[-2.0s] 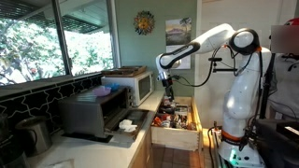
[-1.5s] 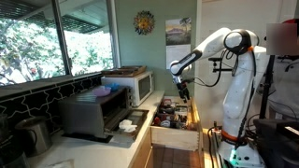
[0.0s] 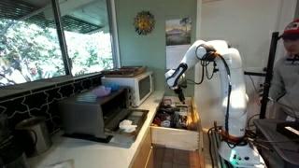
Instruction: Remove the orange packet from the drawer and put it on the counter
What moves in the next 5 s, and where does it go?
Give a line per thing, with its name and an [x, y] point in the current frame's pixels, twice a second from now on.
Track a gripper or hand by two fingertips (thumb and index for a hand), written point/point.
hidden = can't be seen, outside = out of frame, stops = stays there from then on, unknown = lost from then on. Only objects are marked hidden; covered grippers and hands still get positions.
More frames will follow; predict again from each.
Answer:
human hand: [261, 98]/[259, 101] [266, 92]/[265, 96] [271, 88]/[270, 91] [271, 89]/[269, 92] [271, 89]/[269, 92] [272, 89]/[270, 93] [272, 91]/[270, 94] [272, 92]/[270, 95] [274, 91]/[271, 94] [275, 90]/[272, 94] [274, 89]/[272, 93]
gripper: [185, 99]/[185, 103] [182, 99]/[182, 103] [173, 108]/[172, 113] [174, 114]/[173, 119] [174, 112]/[174, 117] [173, 111]/[173, 116] [169, 112]/[169, 117] [169, 115]/[169, 120] [168, 115]/[168, 118] stops

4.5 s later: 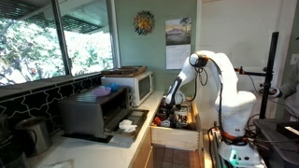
orange packet: [166, 119] [166, 119] [166, 119] [166, 119] [166, 118] [169, 115] [169, 111] [171, 93] [163, 95] [156, 96] [155, 102]
human hand: [275, 90]/[272, 94] [274, 89]/[272, 92] [274, 88]/[272, 92] [273, 89]/[271, 93] [274, 83]/[272, 86] [277, 68]/[274, 72] [277, 54]/[276, 57] outside outside outside [277, 82]/[273, 86]
gripper: [167, 114]/[167, 119] [166, 115]/[166, 119] [168, 116]/[168, 120] [169, 118]/[169, 121] [170, 118]/[170, 119] [172, 114]/[172, 115] [173, 110]/[173, 110] [174, 92]/[175, 93] [171, 91]/[172, 91] [161, 96]/[161, 97] [160, 101]/[160, 101]

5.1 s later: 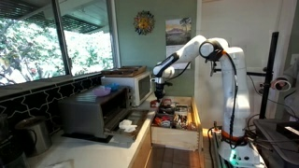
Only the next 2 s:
orange packet: [154, 104] [150, 104] [148, 105] stops
human hand: [277, 82]/[273, 86] [275, 81]/[272, 84] [276, 76]/[273, 80] [278, 69]/[275, 73] [281, 62]/[277, 66]
gripper: [159, 102]/[159, 103] [153, 103]/[154, 103] [150, 103]/[150, 103] [150, 104]/[150, 105] [147, 101]/[151, 103]

